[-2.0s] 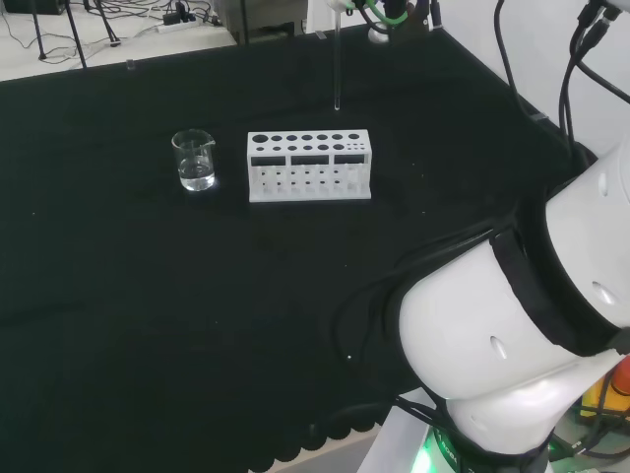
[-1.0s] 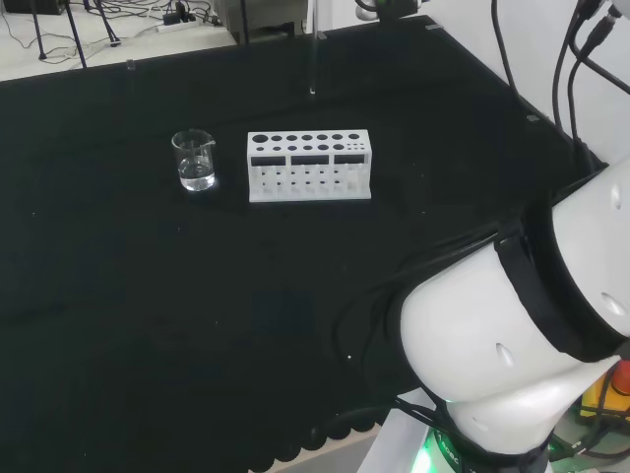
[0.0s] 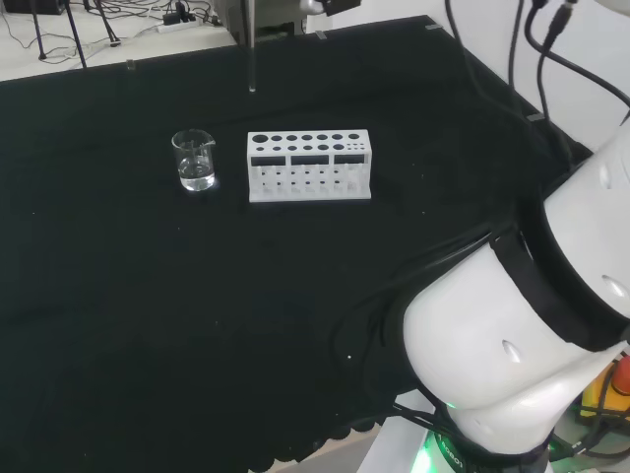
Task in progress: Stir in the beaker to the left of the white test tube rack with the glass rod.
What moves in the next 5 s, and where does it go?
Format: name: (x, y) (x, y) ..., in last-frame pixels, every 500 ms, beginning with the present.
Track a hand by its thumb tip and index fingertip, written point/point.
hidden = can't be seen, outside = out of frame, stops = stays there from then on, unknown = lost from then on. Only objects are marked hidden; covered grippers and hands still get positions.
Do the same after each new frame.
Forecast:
clear glass rod: (252, 32) (219, 44) (199, 46) (185, 52) (184, 57) (181, 73) (180, 89) (180, 101) (181, 112) (185, 115) (194, 116)
five-fingered robot hand: outside outside outside outside (181, 7)/(176, 3) (176, 20)/(170, 17) (173, 37)/(167, 33) (174, 50)/(168, 45) (174, 64)/(169, 57) (178, 67)/(173, 60) (188, 67)/(183, 60)

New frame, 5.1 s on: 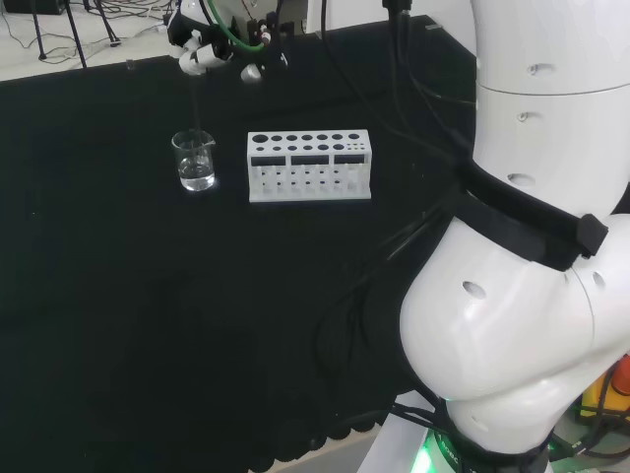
clear glass rod: (196, 116) (191, 119) (185, 118) (188, 117) (184, 118) (181, 119) (179, 120) (177, 120) (176, 119) (192, 114) (188, 119)
five-fingered robot hand: (190, 67)/(185, 60) (183, 70)/(179, 63) (178, 70)/(173, 63) (181, 68)/(176, 62) (177, 69)/(172, 62) (173, 70)/(169, 63) (171, 71)/(166, 64) (169, 71)/(164, 64) (167, 71)/(162, 64) (183, 65)/(178, 58) (179, 70)/(174, 63)

